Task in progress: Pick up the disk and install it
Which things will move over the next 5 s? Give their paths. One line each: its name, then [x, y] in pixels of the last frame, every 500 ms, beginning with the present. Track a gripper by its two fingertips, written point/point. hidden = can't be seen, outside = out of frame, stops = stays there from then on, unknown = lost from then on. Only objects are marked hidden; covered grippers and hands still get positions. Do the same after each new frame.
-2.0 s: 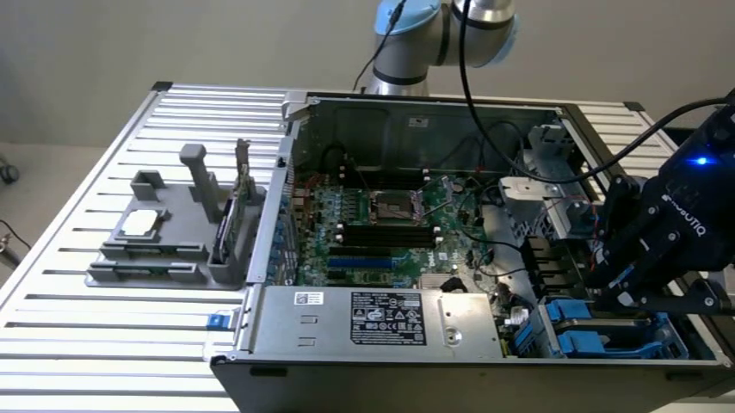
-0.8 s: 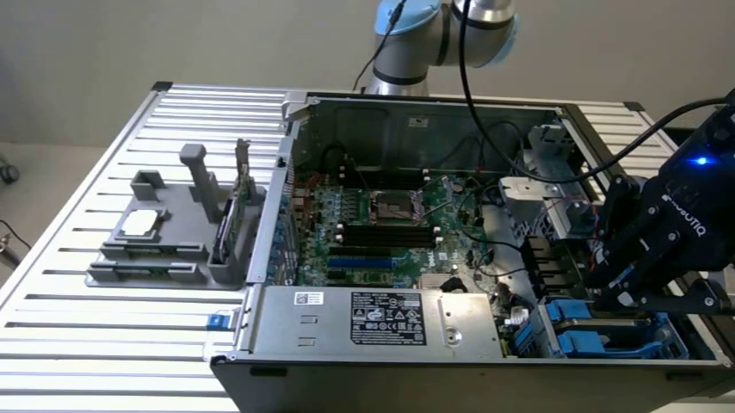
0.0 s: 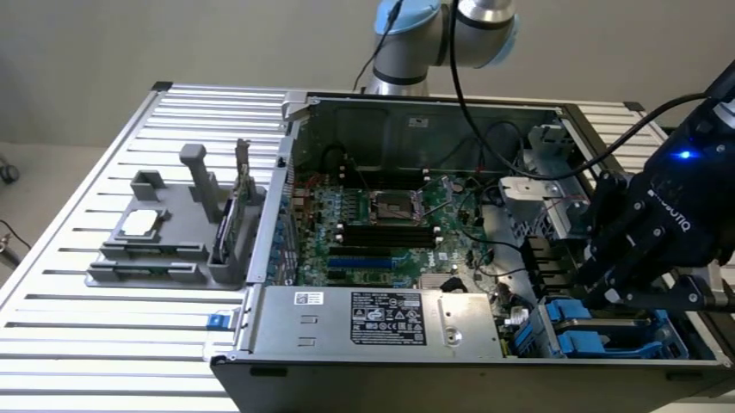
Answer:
gripper: [586, 308]/[576, 288] [589, 298]/[579, 278] [591, 281]/[581, 261] [596, 273]/[585, 253] [603, 272]/[592, 253] [608, 269]/[597, 250] [613, 267]/[602, 249] [615, 267]/[603, 249] stops

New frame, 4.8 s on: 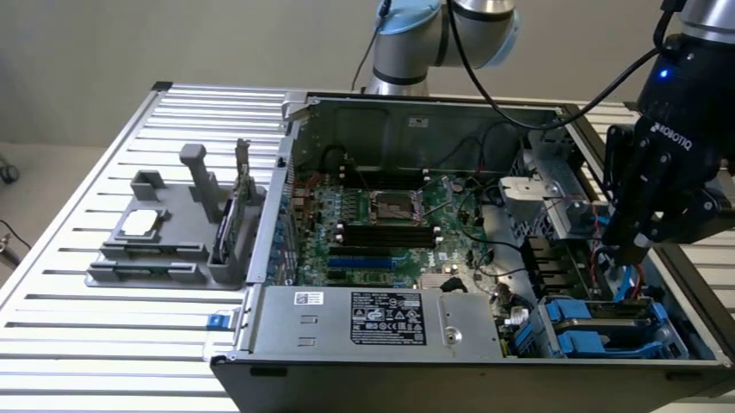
gripper: [619, 267]/[607, 250] [619, 269]/[607, 253] [617, 270]/[605, 254] [614, 269]/[604, 254] [610, 264]/[607, 259] [610, 265]/[607, 260] [610, 266]/[606, 262] [608, 268]/[604, 263] [606, 274]/[603, 269] [605, 283]/[602, 278] [604, 290]/[600, 285]

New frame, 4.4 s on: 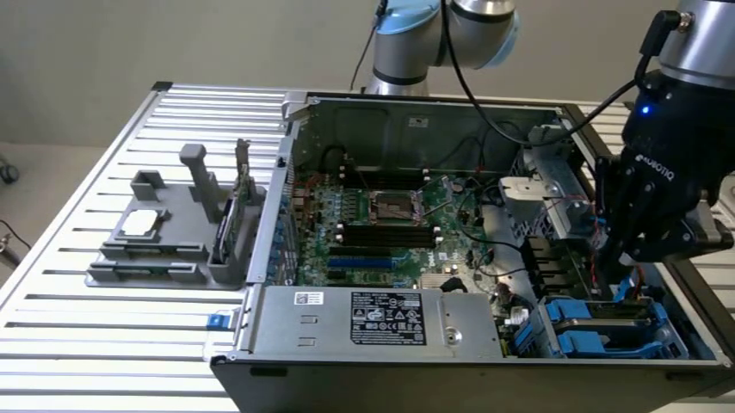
gripper: [605, 281]/[602, 276] [604, 289]/[601, 284] [602, 292]/[598, 287] [601, 293]/[598, 288] [602, 297]/[599, 292] stops

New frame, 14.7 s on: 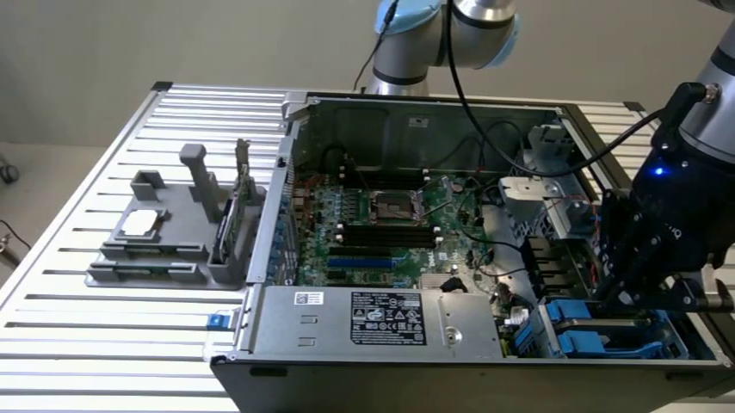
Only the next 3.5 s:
gripper: [604, 310]/[601, 304] [603, 310]/[600, 304] [603, 310]/[600, 304] [605, 309]/[601, 301] [616, 304]/[608, 291] [611, 303]/[604, 289] [602, 302]/[595, 288] [599, 298]/[592, 285]

